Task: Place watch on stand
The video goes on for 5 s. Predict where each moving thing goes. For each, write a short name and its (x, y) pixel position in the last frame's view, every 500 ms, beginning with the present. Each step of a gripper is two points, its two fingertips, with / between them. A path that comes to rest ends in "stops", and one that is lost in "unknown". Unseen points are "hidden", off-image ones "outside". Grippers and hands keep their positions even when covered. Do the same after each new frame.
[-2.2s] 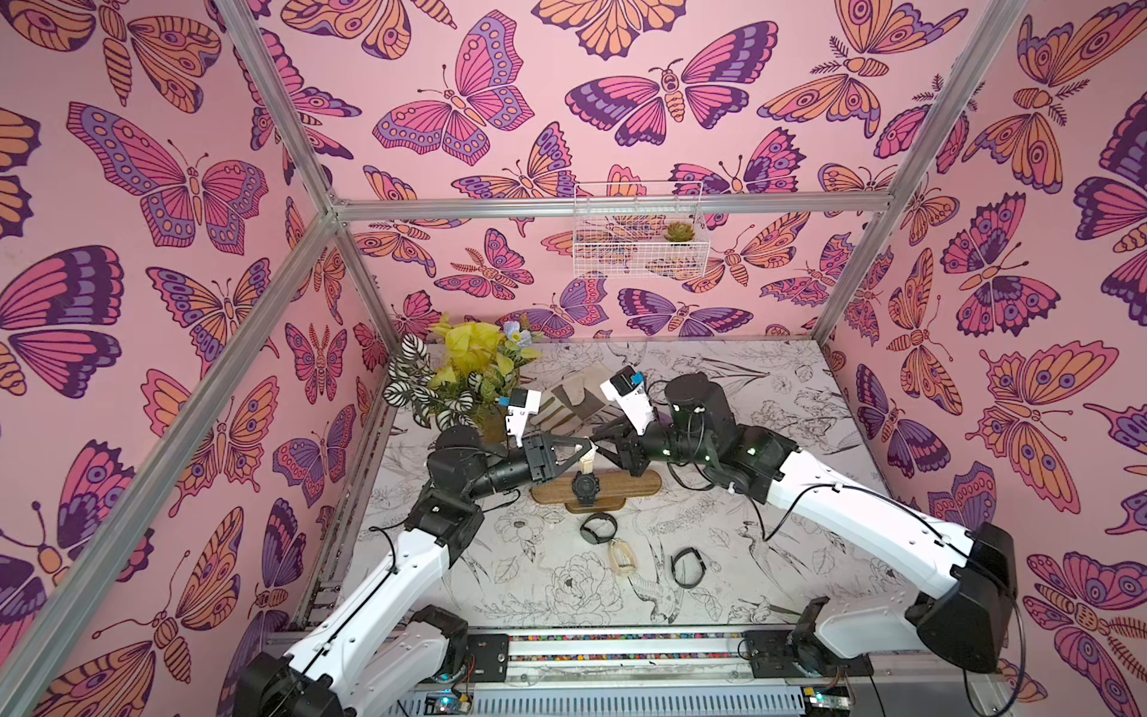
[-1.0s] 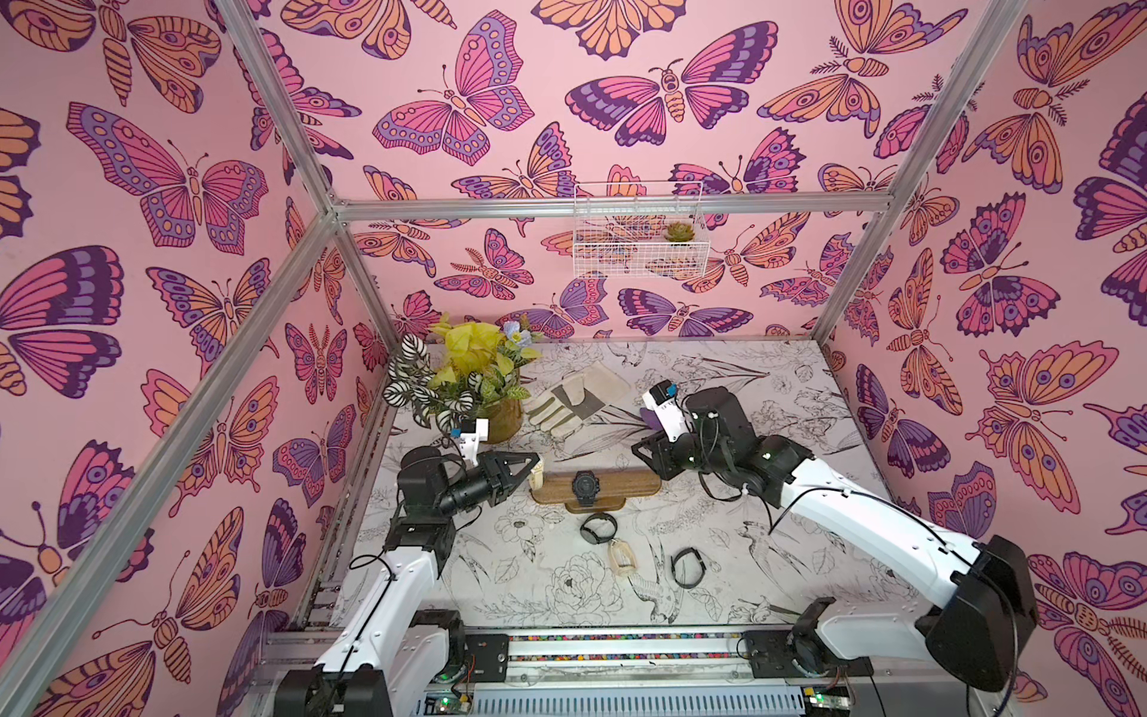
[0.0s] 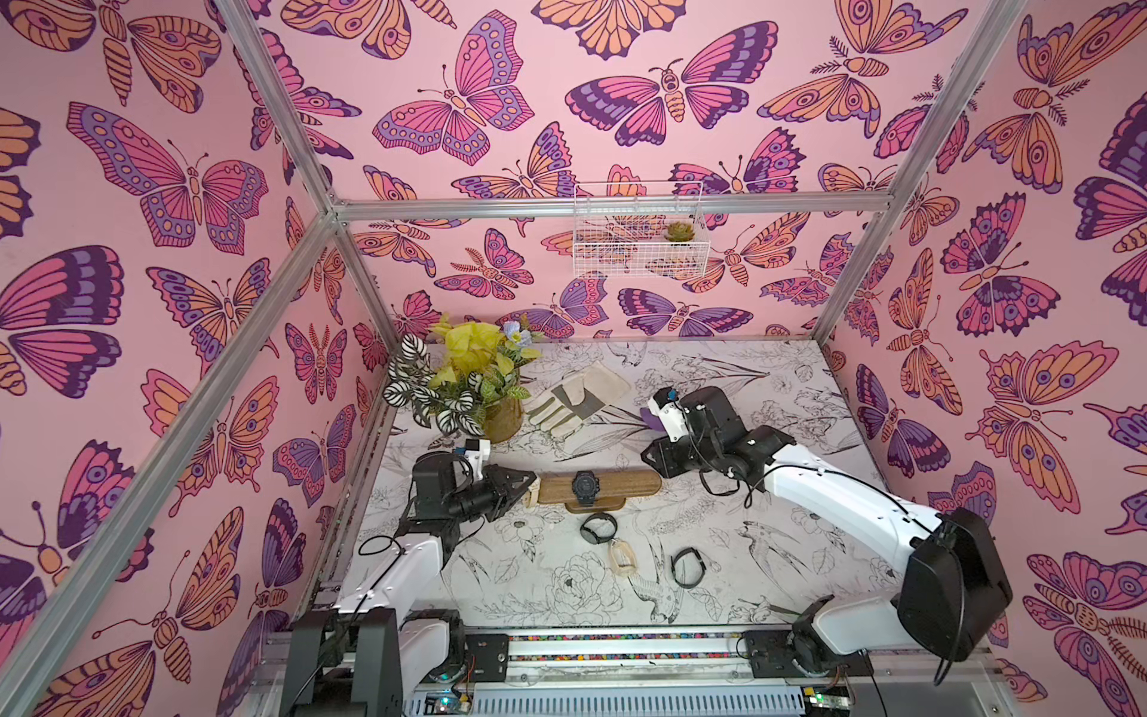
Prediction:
beige watch: (532, 489) (543, 486) (552, 486) (552, 486) (561, 485) stops
robot's left gripper: (534, 480)/(536, 476) (547, 477)/(549, 474) (553, 480)/(555, 477) (554, 480)/(557, 477) (564, 480)/(567, 477) (572, 480)/(578, 473) (571, 477)/(583, 463) (555, 480)/(573, 465) (544, 477)/(561, 466) (539, 477)/(553, 467) (539, 479)/(551, 471)
robot's right gripper: (642, 457)/(650, 454) (639, 461)/(647, 458) (638, 462)/(646, 460) (641, 465)/(648, 463) (640, 467)/(647, 465) (639, 470)/(646, 468) (640, 470)/(647, 468) (640, 471)/(647, 469) (628, 489)/(628, 489) (626, 521)/(626, 521) (639, 510)/(639, 510)

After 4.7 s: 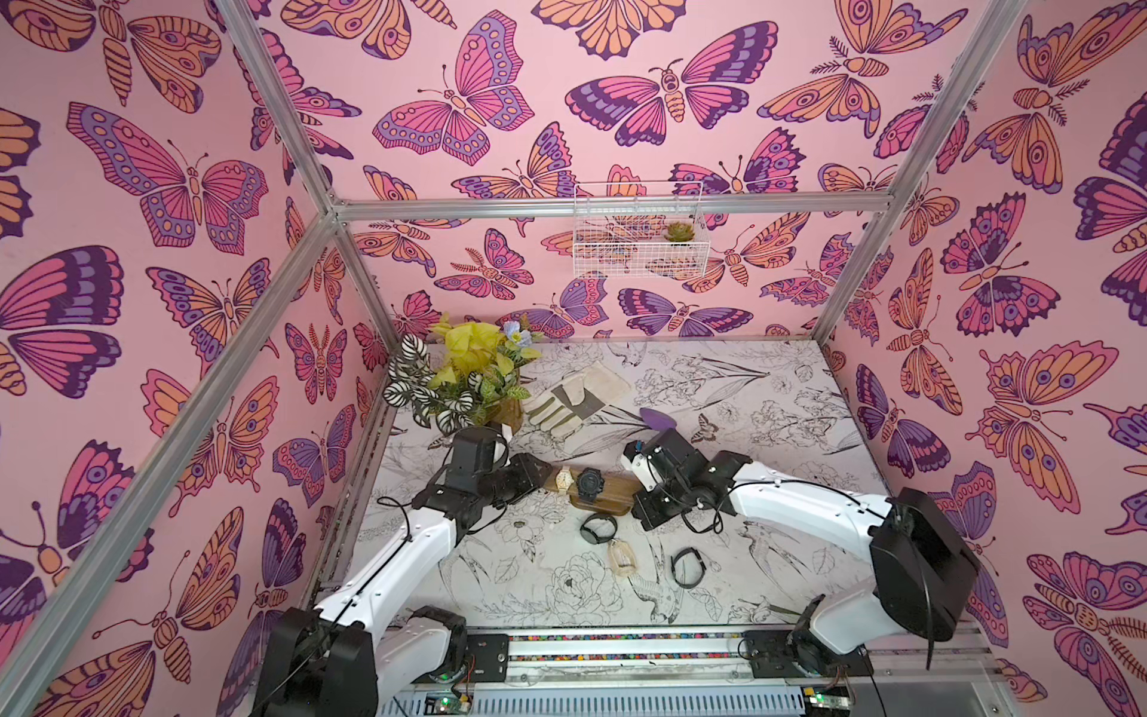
beige watch: (622, 557) (622, 557) (622, 557) (622, 557) (622, 557) (622, 557) hidden hidden (599, 527) (601, 472) (611, 463)
robot's left gripper: (539, 476)/(551, 468) (546, 484)/(556, 478) (566, 483)/(569, 481) (567, 474)/(571, 472) (555, 469)/(562, 466) (551, 471)/(560, 467) (542, 476)/(559, 468) (540, 478)/(558, 469) (535, 470)/(558, 462) (554, 461)/(579, 460) (581, 447)/(608, 453)
robot's right gripper: (633, 514)/(633, 514) (639, 509)/(639, 509) (640, 510)/(640, 510) (639, 512)/(639, 512) (627, 532)/(627, 532) (618, 551)/(621, 548) (614, 566)/(623, 558) (608, 564)/(609, 564) (588, 548)/(588, 548) (590, 457)/(591, 457) (596, 415)/(596, 415)

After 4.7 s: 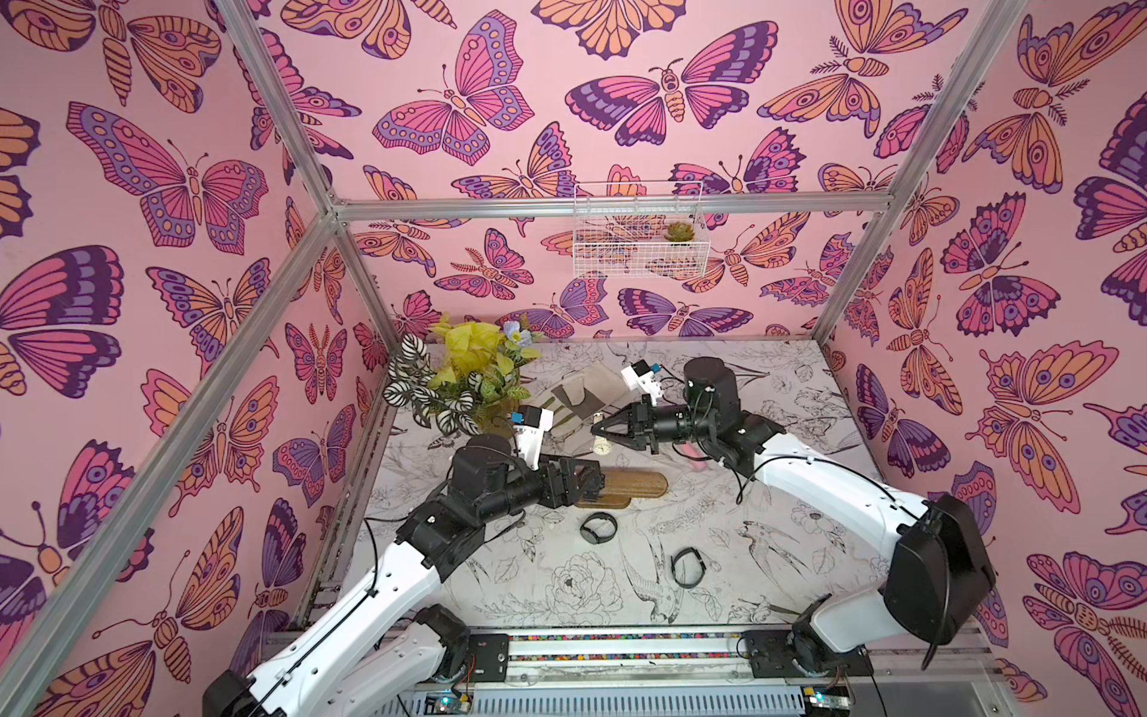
beige watch: (602, 445) (618, 475) (633, 505) hidden hidden hidden (624, 572) (624, 572) (611, 575) stops
robot's left gripper: (573, 460)/(598, 465) (582, 443)/(609, 449) (549, 439)/(580, 444) (516, 447)/(550, 444) (505, 449)/(539, 443) (504, 452)/(538, 445) (527, 464)/(544, 460) (541, 476)/(560, 472) (540, 476)/(560, 473) (554, 507)/(577, 507) (596, 550)/(621, 558)
robot's right gripper: (593, 430)/(593, 430) (596, 415)/(596, 416) (622, 475)/(622, 475) (628, 581)/(628, 581) (619, 584)/(622, 578) (611, 585)/(615, 575) (647, 569)/(649, 567) (643, 570)/(644, 569) (619, 564)/(619, 564) (637, 524)/(638, 524) (678, 515)/(680, 515)

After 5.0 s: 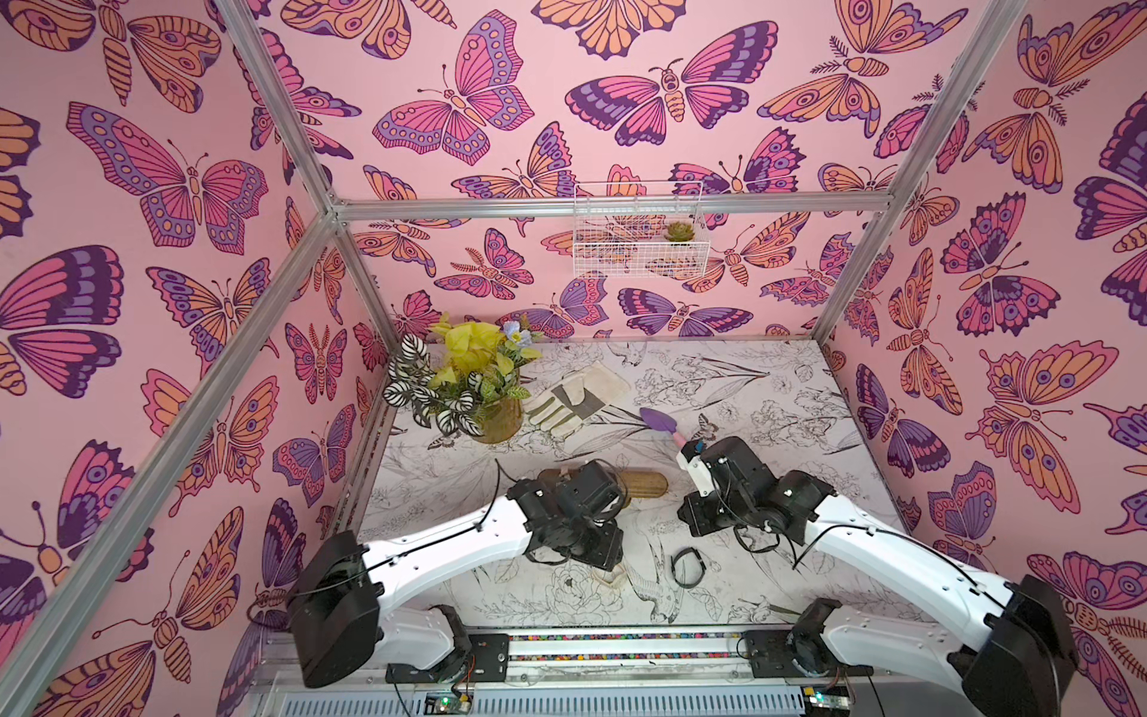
beige watch: (609, 572) hidden hidden hidden hidden (622, 550) (621, 514) (620, 479) (618, 443) stops
robot's left gripper: (596, 550)/(621, 558) (614, 570)/(639, 581) (621, 577)/(639, 586) (627, 580)/(635, 584) (631, 576)/(635, 578) (632, 545)/(636, 547) (615, 481)/(619, 481) (612, 440)/(616, 440) (616, 431)/(619, 430) (617, 423)/(620, 422) (616, 424)/(621, 420)
robot's right gripper: (678, 515)/(680, 515) (680, 521)/(682, 520) (684, 526)/(686, 525) (685, 525)/(687, 524) (685, 525)/(687, 524) (684, 525)/(687, 524) (660, 483)/(664, 483) (636, 442)/(637, 444) (625, 431)/(625, 433) stops

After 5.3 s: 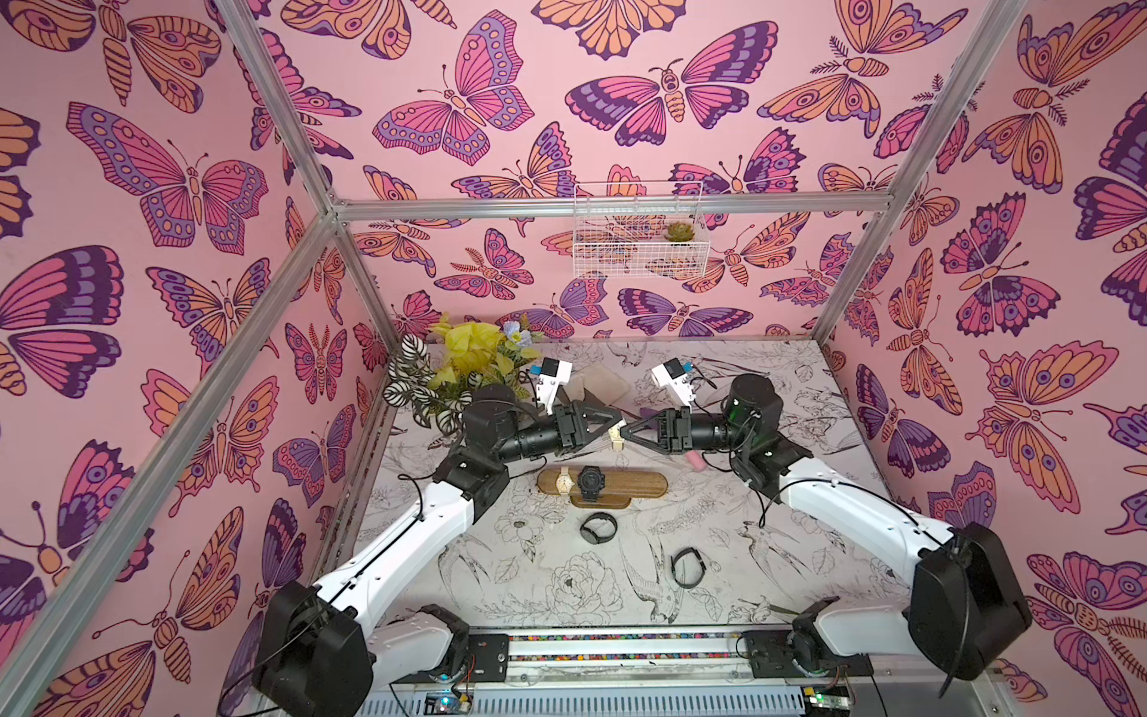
beige watch: (617, 436) (639, 448) (662, 474) (668, 481) (666, 483) (663, 484) (658, 484) (652, 486) (644, 486) (629, 485) (620, 484)
robot's left gripper: (613, 422)/(621, 416) (571, 428)/(581, 419) (553, 458)/(567, 447) (535, 470)/(551, 456) stops
robot's right gripper: (621, 433)/(621, 434) (645, 445)/(646, 446) (665, 472)/(665, 473) (671, 480)/(672, 480) (667, 481)/(668, 482) (664, 480)/(665, 481) (659, 483)/(660, 484) (654, 488)/(654, 489) (646, 486)/(647, 487) (632, 488)/(633, 489) (620, 486)/(620, 487)

